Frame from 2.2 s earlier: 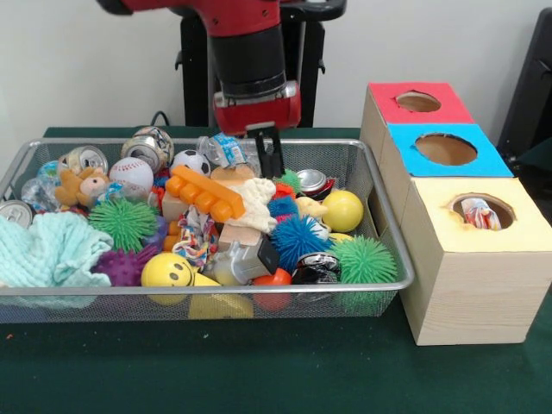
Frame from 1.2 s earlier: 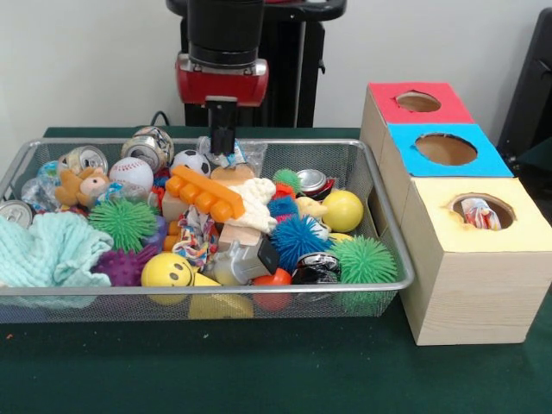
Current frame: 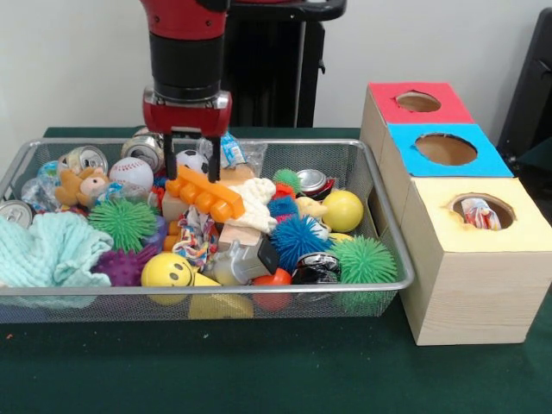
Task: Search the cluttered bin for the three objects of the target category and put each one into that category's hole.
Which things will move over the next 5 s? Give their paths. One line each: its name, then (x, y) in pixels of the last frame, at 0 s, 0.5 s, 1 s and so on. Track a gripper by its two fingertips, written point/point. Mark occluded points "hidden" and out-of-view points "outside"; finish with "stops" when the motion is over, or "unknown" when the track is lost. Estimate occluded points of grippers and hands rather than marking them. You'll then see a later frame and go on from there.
long orange toy brick: (205, 193) (218, 197) (209, 203) (207, 203) (209, 203) (209, 201) (210, 200) (210, 199) (211, 199) (205, 198) (200, 198)
gripper: (201, 179)/(169, 177) (235, 198)/(204, 198) (222, 205)/(190, 204) (218, 206)/(187, 205) (222, 204)/(190, 204) (224, 195)/(193, 195) (223, 184)/(193, 183) (216, 192)/(184, 191) (210, 203)/(176, 202) (213, 215)/(181, 215) (212, 223)/(182, 223)

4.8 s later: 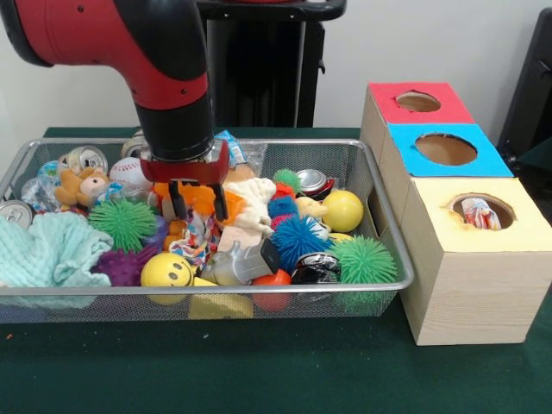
multicoloured crumpled cloth: (193, 239) (193, 239) (193, 239) (195, 241) (199, 236) (213, 207) (240, 164) (296, 134) (374, 116) (416, 102) (390, 109)
long orange toy brick: (200, 198) (199, 198) (198, 198) (194, 196) (189, 182) (176, 170) (165, 184) (168, 189) stops
gripper: (212, 221)/(182, 220) (209, 229)/(180, 228) (207, 230)/(178, 229) (185, 231)/(185, 231) (188, 223)/(188, 223) (208, 162)/(208, 162) (234, 114)/(234, 114) (280, 88)/(280, 88) (375, 70)/(375, 70) (409, 57)/(409, 57) (381, 64)/(381, 64)

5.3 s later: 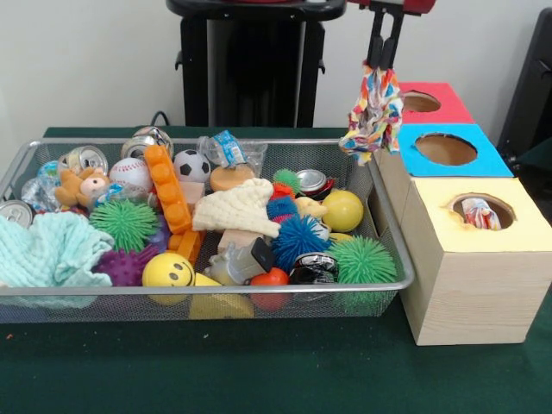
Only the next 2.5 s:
multicoloured crumpled cloth: (373, 114) (402, 115) (432, 116) (442, 122) (469, 137) (486, 138)
gripper: (374, 67)/(374, 67) (402, 67)/(402, 67) (427, 67)/(427, 67) (436, 76)/(436, 76) (462, 95)/(462, 95) (477, 94)/(477, 94)

